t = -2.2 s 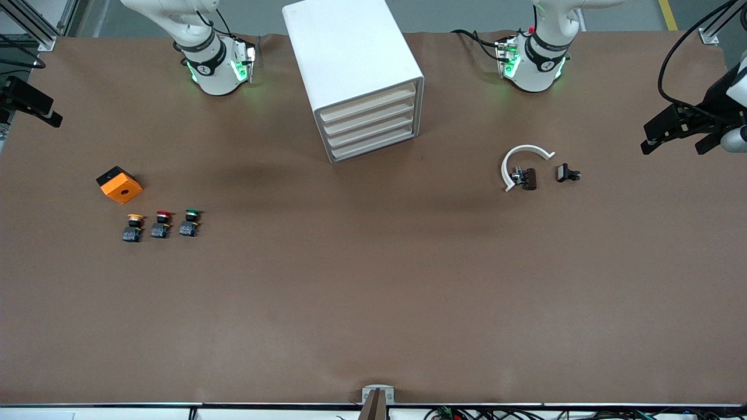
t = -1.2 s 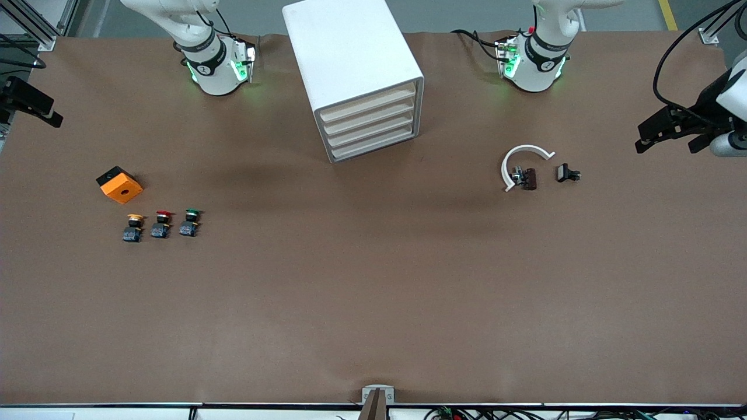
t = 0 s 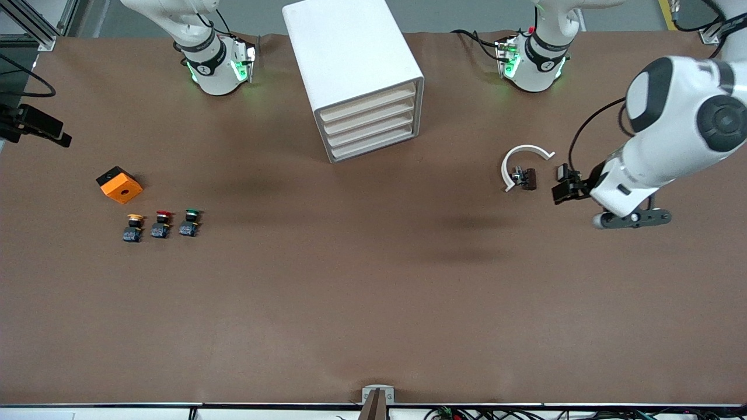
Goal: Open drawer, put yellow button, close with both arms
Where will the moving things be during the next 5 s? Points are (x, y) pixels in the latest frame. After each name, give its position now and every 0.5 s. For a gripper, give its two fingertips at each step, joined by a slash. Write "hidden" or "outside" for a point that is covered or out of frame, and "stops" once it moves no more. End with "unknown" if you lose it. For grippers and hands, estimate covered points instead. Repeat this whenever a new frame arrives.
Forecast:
robot's left gripper: (556, 200)/(594, 197) (507, 218)/(541, 209) (474, 219)/(504, 201) (443, 213)/(462, 185) (429, 187)/(444, 157) (427, 155)/(441, 126) (419, 126)/(430, 99) (409, 118)/(418, 93) (403, 108)/(409, 88) (400, 102)/(404, 84) (399, 91)/(400, 85)
robot's right gripper: (21, 138)/(68, 143) (16, 158)/(61, 164) (14, 191)/(54, 198) (32, 213)/(69, 218) (65, 223)/(98, 227) (78, 220)/(110, 223) (88, 219)/(119, 223) (106, 232)/(136, 234) (110, 233)/(140, 235) (114, 234)/(144, 234) (121, 234)/(136, 234)

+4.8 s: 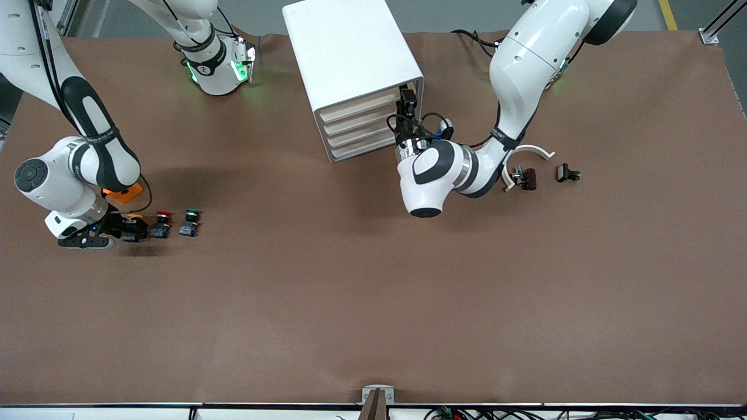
yellow push button: (133, 228) (130, 226) (128, 226) (138, 222) (157, 215) (176, 207) (220, 186) (283, 153) (343, 123) (373, 113) (392, 112)
white cabinet drawer: (356, 65) (356, 65) (358, 69) (361, 78) (365, 89) (369, 100) (372, 107) stops
robot's left gripper: (398, 97)/(401, 83) (399, 89)/(400, 85) (399, 90)/(400, 86) (406, 108)/(407, 104) (415, 121)/(415, 117) (418, 127)/(419, 123) (420, 133)/(421, 128) (422, 138)/(422, 132) (424, 154)/(427, 130) stops
robot's right gripper: (117, 234)/(143, 234) (122, 234)/(134, 234) (123, 231)/(136, 231) (127, 232)/(140, 233) (133, 231)/(146, 235) (148, 218)/(161, 225) (207, 192)/(219, 203) (277, 154)/(286, 169) (332, 121)/(338, 136) (365, 105)/(370, 120) (383, 109)/(387, 123)

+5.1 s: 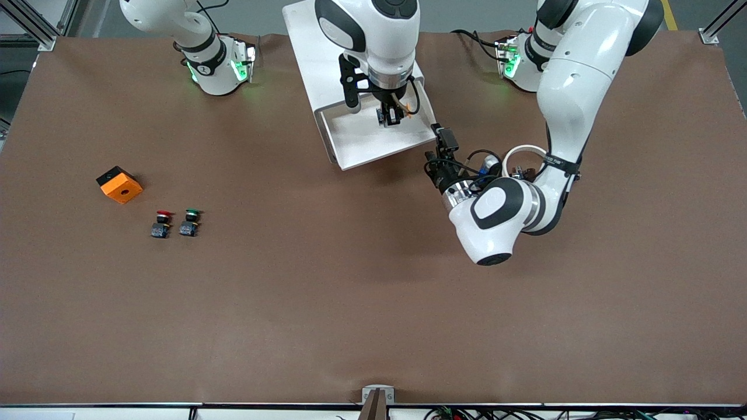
robot's left gripper: (427, 149)/(433, 124) (439, 150)/(448, 123) (453, 158)/(469, 128) (465, 172)/(488, 143) (471, 197)/(498, 172) (479, 215)/(509, 195) (459, 223)/(491, 206) (435, 220)/(469, 206) (401, 200)/(435, 188) (375, 179)/(410, 169) (363, 171)/(396, 162)
robot's right gripper: (384, 110)/(387, 124) (394, 112)/(397, 125) (397, 112)/(404, 136) (373, 118)/(387, 150) (303, 136)/(331, 166) (215, 176)/(253, 196) (138, 199)/(181, 208) (98, 203)/(146, 207) (71, 202)/(120, 204) (52, 189)/(102, 192) (47, 186)/(96, 190)

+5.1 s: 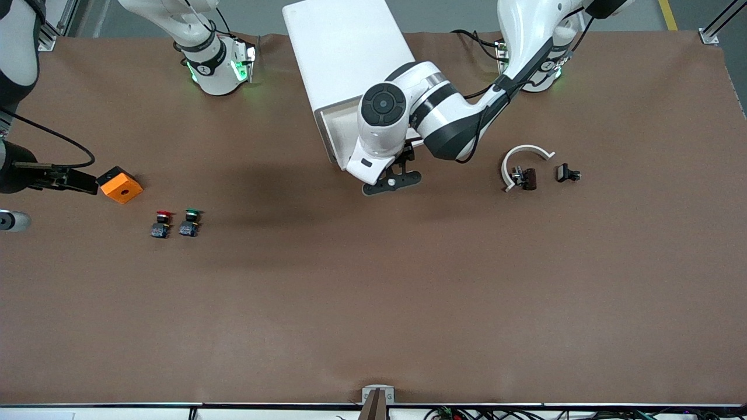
white cabinet drawer: (373, 112) (372, 108) (367, 96) (362, 82) (357, 69) stops
robot's left gripper: (363, 171)/(397, 163) (359, 166)/(392, 156) (353, 158)/(386, 148) (344, 144)/(376, 134) (339, 134)/(370, 124) (337, 130)/(368, 120) (338, 132)/(369, 123) (355, 162)/(385, 149) (385, 195)/(415, 179) (448, 223)/(481, 208) (506, 228)/(541, 217)
robot's right gripper: (45, 185)/(94, 189) (31, 170)/(77, 177) (11, 146)/(60, 150) (4, 137)/(54, 140) outside/(43, 120) outside/(44, 118) outside/(45, 118) outside/(48, 117) (6, 117)/(57, 116) stops

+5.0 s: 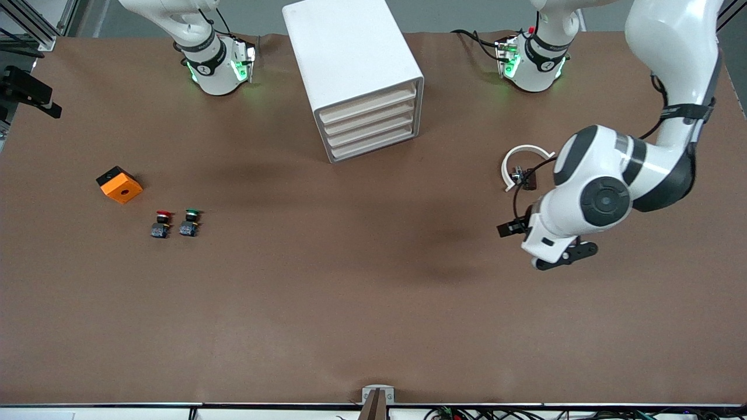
robot's left gripper: (505, 228)/(540, 217) (564, 229)/(601, 221) (630, 219)/(670, 215) (655, 197)/(699, 192) (655, 178)/(701, 172) (651, 178)/(698, 174) (645, 178)/(692, 174) (636, 178)/(683, 175) (641, 179)/(689, 176) (651, 176)/(702, 173) (662, 164)/(715, 161)

